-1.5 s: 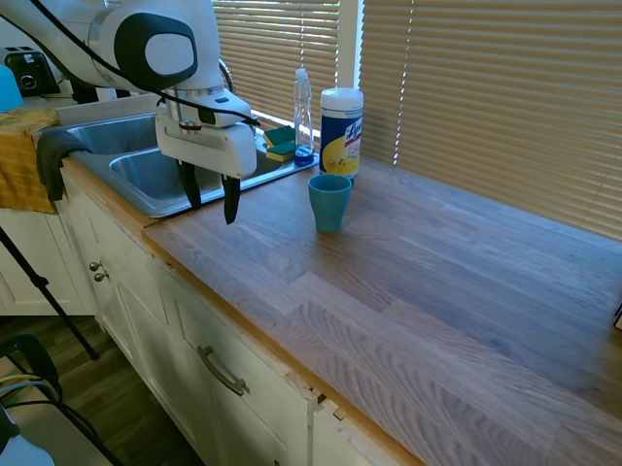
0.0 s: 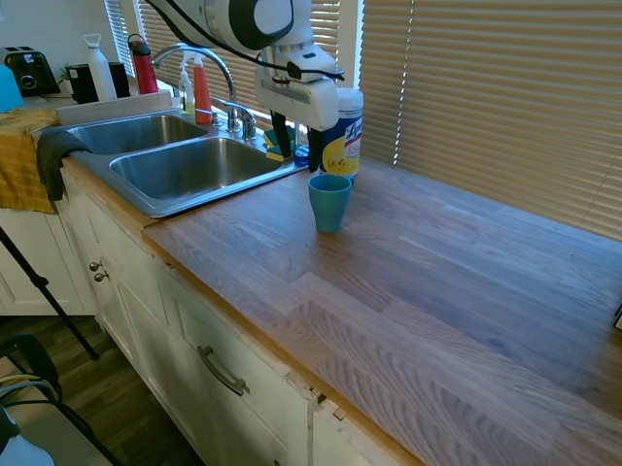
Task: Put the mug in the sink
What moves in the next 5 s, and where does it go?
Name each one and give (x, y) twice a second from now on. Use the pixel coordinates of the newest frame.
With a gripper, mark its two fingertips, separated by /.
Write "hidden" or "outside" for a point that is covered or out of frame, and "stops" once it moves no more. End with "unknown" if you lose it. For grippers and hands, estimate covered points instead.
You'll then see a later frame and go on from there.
teal mug: (329, 202) (329, 202) (329, 202) (326, 201) (300, 181) (274, 162) (249, 144) (228, 140) (212, 151) (226, 179) hidden
gripper: (317, 171)/(293, 158) (324, 194)/(302, 181) (324, 201)/(303, 187) (318, 199)/(308, 192) (317, 197)/(315, 196) (297, 172)/(296, 172) (241, 142)/(241, 142) (224, 139)/(223, 138) (206, 152)/(205, 152) (218, 177)/(218, 177) (228, 203)/(228, 203)

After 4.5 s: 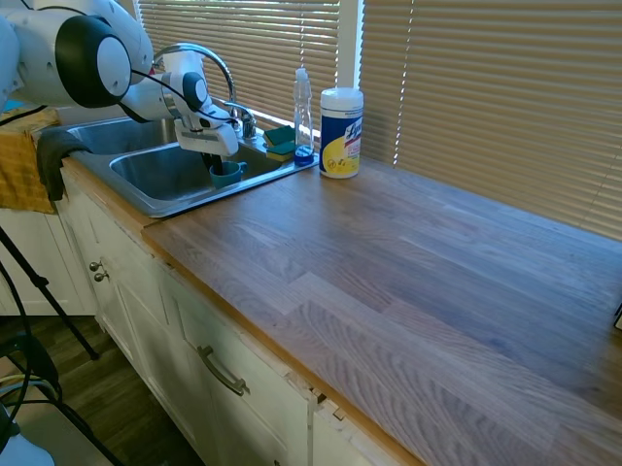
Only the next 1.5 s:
gripper: (219, 179)/(219, 179) (229, 203)/(229, 203) (234, 203)/(234, 203) (235, 190)/(228, 188)

